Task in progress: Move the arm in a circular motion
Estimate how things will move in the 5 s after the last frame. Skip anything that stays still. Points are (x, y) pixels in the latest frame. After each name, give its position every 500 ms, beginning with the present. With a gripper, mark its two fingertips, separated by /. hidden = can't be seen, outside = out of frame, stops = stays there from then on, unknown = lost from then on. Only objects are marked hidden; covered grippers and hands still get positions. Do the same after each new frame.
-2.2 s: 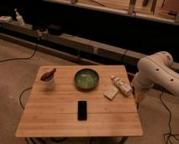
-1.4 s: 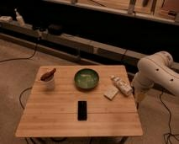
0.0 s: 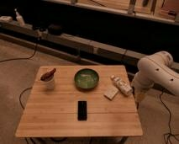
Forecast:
robot's right gripper: (137, 102)/(133, 85) (130, 91)/(126, 77) (115, 80)/(109, 67) (102, 88)/(93, 75) (99, 107)/(86, 96) (129, 113)/(116, 100) (136, 99)/(128, 85) (130, 84)/(125, 72) (113, 78)/(106, 67) (94, 90)/(84, 80) (103, 114)/(89, 103)

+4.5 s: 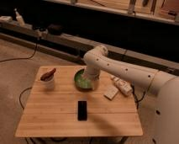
robot's right gripper: (94, 90)/(84, 80) (103, 114)/(89, 103) (133, 112)/(122, 97) (133, 92)/(128, 78) (114, 83)/(107, 71) (99, 91)/(89, 79) (105, 113)/(92, 101) (134, 114)/(121, 100) (140, 103)/(131, 89) (123, 83)/(117, 71) (104, 80)/(97, 69)

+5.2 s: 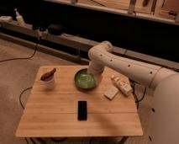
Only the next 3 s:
robot's right gripper: (97, 86)/(88, 75) (98, 112)/(83, 102) (127, 118)/(112, 106) (136, 98)/(127, 85) (121, 83)/(115, 71) (103, 85)/(95, 74) (104, 104)/(90, 94)

